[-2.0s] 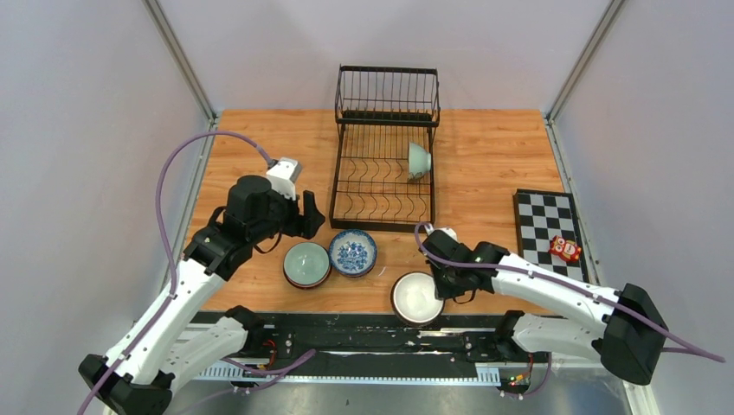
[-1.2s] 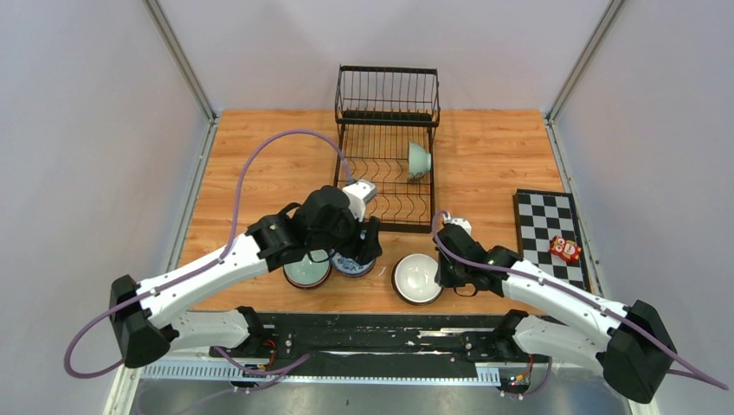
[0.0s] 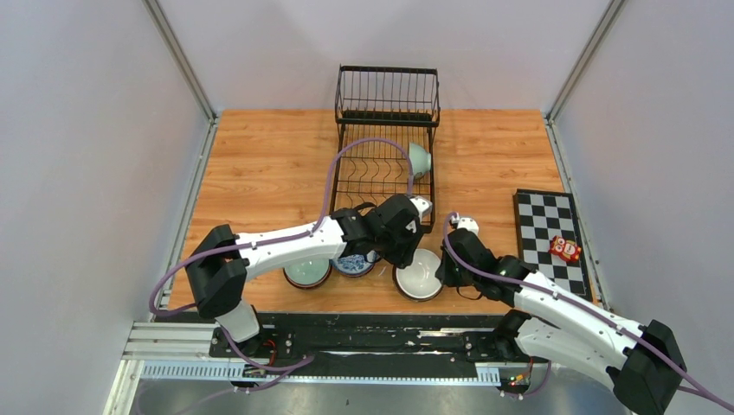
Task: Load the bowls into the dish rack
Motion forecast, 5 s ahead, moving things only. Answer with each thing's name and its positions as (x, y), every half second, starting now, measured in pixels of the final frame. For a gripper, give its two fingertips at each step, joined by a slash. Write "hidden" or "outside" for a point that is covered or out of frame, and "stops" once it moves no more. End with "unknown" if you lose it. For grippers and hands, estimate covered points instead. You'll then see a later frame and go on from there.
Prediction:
orange bowl with white interior: (420, 274) (420, 274) (420, 275) (420, 269) (418, 255) (416, 241) (399, 223) (392, 212) (389, 203) stops
robot's left gripper: (402, 255)/(412, 262) (405, 258)/(411, 262) (407, 262)/(408, 262) (405, 259)/(406, 259) (402, 251)/(403, 251) (397, 226)/(398, 227) (380, 214)/(381, 214) (374, 207)/(375, 207) stops
robot's right gripper: (439, 272)/(441, 272) (439, 273)/(441, 273) (442, 275)/(443, 275) (433, 266)/(447, 267) (429, 255)/(452, 256) (431, 244)/(460, 241) (419, 240)/(445, 235) (401, 225)/(423, 222) (393, 215)/(413, 213) (392, 206)/(411, 204) (389, 204)/(408, 201)

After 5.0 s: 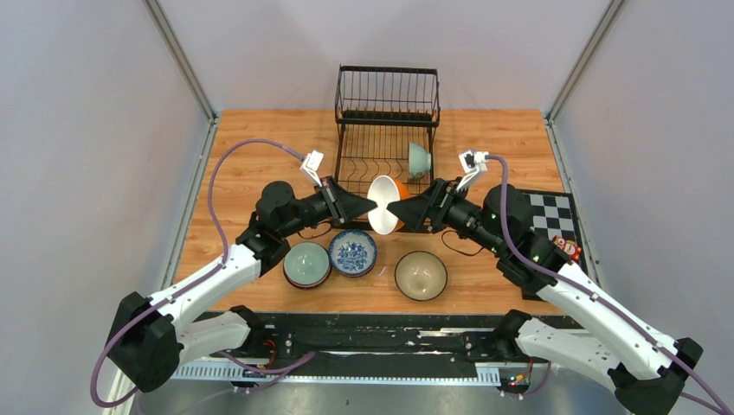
orange bowl with white interior: (388, 204) (388, 203) (388, 202) (391, 198) (396, 190) (398, 186) hidden hidden hidden hidden hidden
robot's left gripper: (375, 203)/(375, 203) (374, 200)/(374, 200) (374, 199)/(374, 199) (369, 200)/(375, 201) (346, 190)/(364, 194) (302, 189)/(335, 198) (281, 198)/(317, 208) (276, 201)/(311, 210) stops
robot's right gripper: (389, 204)/(408, 201) (388, 211)/(406, 206) (391, 212)/(405, 208) (393, 208)/(409, 204) (395, 199)/(414, 194) (390, 193)/(413, 188) (378, 183)/(401, 178) (372, 181)/(393, 175) (373, 178)/(394, 173) (379, 174)/(400, 170) (382, 169)/(403, 167)

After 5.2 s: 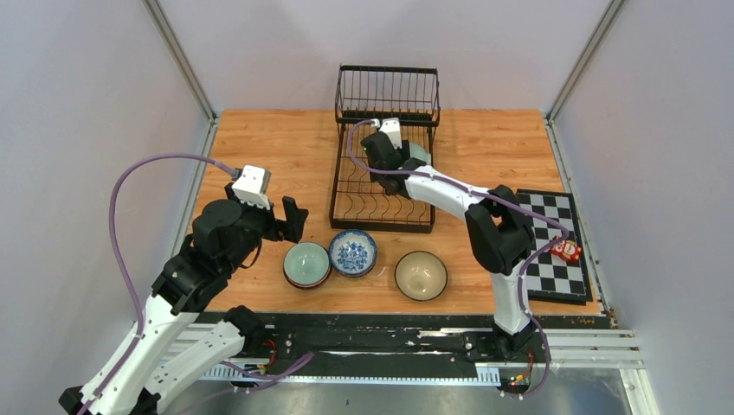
robot's left gripper: (270, 200)/(307, 209) (270, 200)/(306, 209) (270, 200)/(306, 209) (268, 200)/(305, 208) (267, 200)/(304, 208) (270, 201)/(307, 208) (277, 210)/(312, 217) (290, 224)/(323, 231) (303, 232)/(333, 239) (317, 237)/(346, 246) (336, 248)/(365, 262)
robot's right gripper: (382, 169)/(402, 167) (380, 168)/(400, 166) (378, 171)/(406, 169) (379, 168)/(409, 166) (385, 180)/(415, 178) (405, 222)/(433, 217) (424, 251)/(451, 246) (430, 273)/(453, 270) (434, 278)/(446, 278) (438, 278)/(439, 278) (443, 276)/(444, 275)

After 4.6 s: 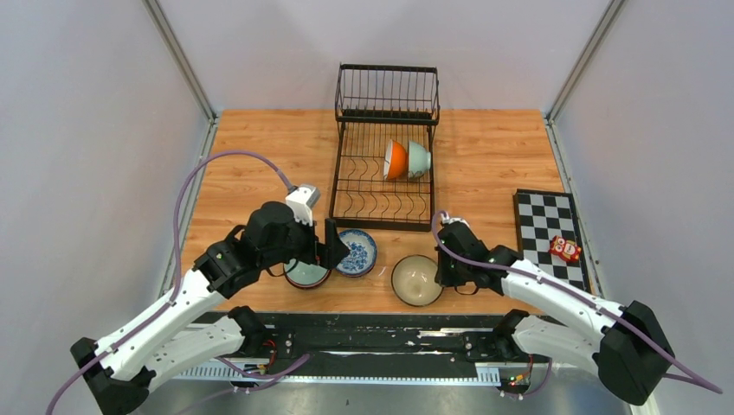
brown bowl with beige interior: (417, 280) (421, 273) (406, 258) (398, 254) (392, 252) (390, 253) (382, 248) (369, 240) (362, 223) stops
robot's left gripper: (320, 239)/(349, 249) (340, 249)/(369, 264) (356, 249)/(386, 262) (365, 248)/(386, 254) (373, 250)/(378, 251) (374, 246)/(375, 246) (366, 252)/(367, 253) (356, 239)/(357, 239) (353, 223)/(354, 223) stops
robot's right gripper: (438, 278)/(439, 278) (442, 270)/(444, 270) (431, 249)/(432, 248) (419, 237)/(420, 237) (418, 235)/(419, 234) (414, 235)/(418, 233) (399, 239)/(426, 226) (387, 244)/(418, 227) (372, 242)/(397, 227) (365, 236)/(389, 221) (359, 233)/(382, 219)

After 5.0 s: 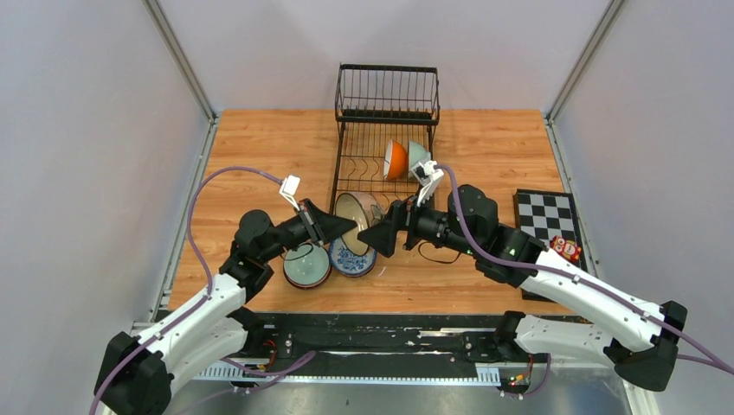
brown bowl with beige interior: (359, 222) (358, 222) (357, 221) (358, 222) (359, 221) (360, 216) (364, 203) (367, 190) (368, 180) (369, 169) hidden
robot's left gripper: (355, 221)/(355, 221) (353, 220)/(353, 220) (353, 220)/(353, 220) (351, 218)/(355, 218) (349, 219)/(356, 219) (346, 217)/(357, 217) (323, 210)/(345, 209) (293, 202)/(323, 205) (283, 205)/(315, 213) (280, 208)/(313, 217) (275, 207)/(309, 216)
robot's right gripper: (359, 233)/(381, 219) (357, 232)/(379, 218) (360, 229)/(377, 218) (362, 230)/(381, 219) (361, 225)/(381, 215) (360, 221)/(381, 212) (361, 205)/(384, 198) (357, 189)/(381, 184) (355, 173)/(379, 170) (354, 167)/(377, 166) (354, 160)/(377, 160)

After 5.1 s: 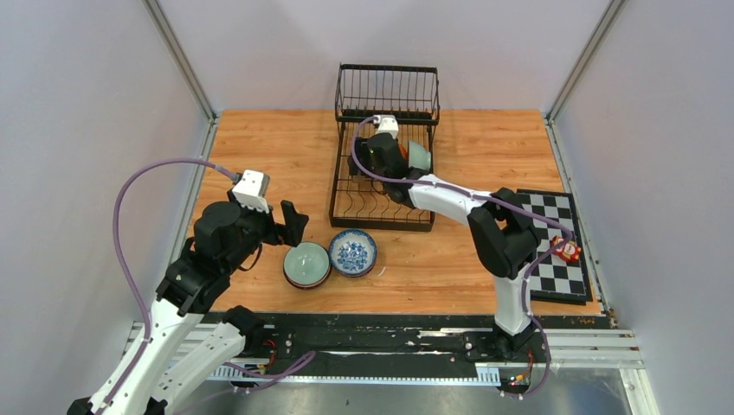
robot's right gripper: (352, 158)/(374, 158) (352, 156)/(375, 156) (350, 155)/(373, 154) (346, 155)/(368, 154) (345, 155)/(367, 154) (345, 155)/(367, 154) (343, 157)/(369, 156) (344, 156)/(370, 156) (352, 157)/(378, 157) (343, 152)/(343, 152) (336, 157)/(336, 157)

